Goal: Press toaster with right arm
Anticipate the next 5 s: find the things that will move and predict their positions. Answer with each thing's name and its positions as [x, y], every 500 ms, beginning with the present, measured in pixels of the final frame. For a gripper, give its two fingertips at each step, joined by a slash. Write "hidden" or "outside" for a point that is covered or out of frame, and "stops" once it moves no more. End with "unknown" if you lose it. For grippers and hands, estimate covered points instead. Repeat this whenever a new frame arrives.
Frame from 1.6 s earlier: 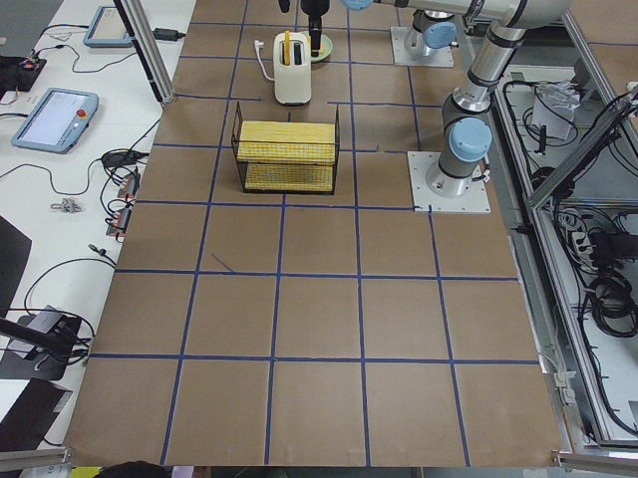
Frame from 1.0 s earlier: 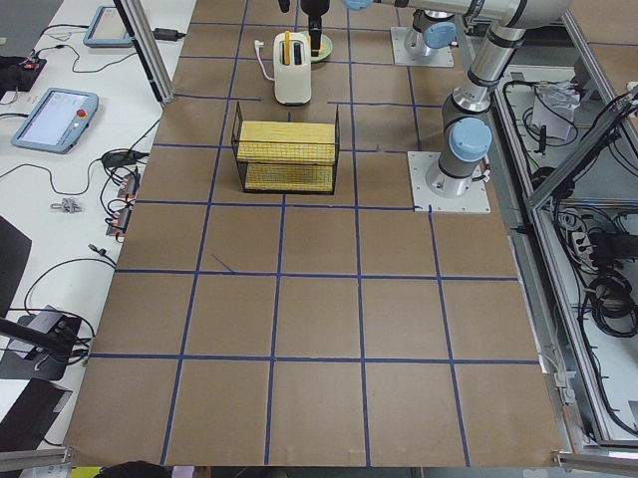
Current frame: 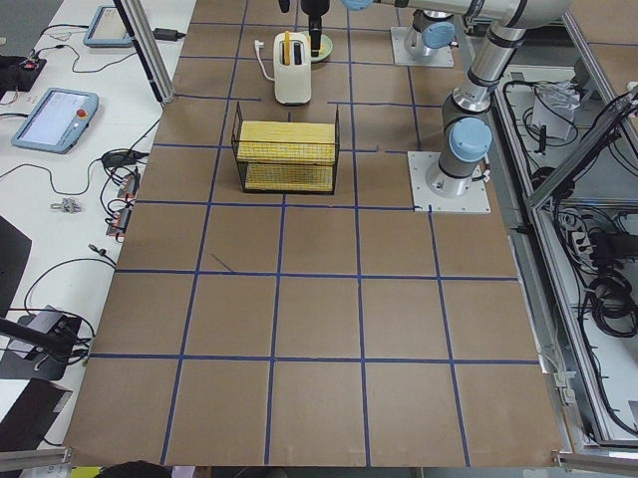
left gripper: [283, 12]/[287, 12] [283, 12]/[287, 12] [283, 12]/[287, 12] [287, 19]/[290, 19] [290, 27]/[293, 27] [289, 31]/[292, 31] [288, 34]/[291, 34] [288, 37]/[291, 37] [289, 39]/[292, 39] stops

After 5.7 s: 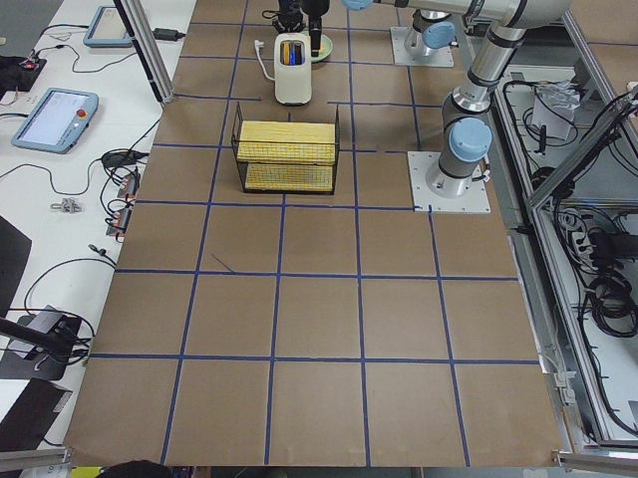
left gripper: [289, 48]/[292, 48] [289, 48]/[292, 48] [289, 48]/[292, 48] [289, 38]/[292, 38] [288, 27]/[291, 27] [286, 22]/[289, 22] [284, 16]/[288, 16] stops

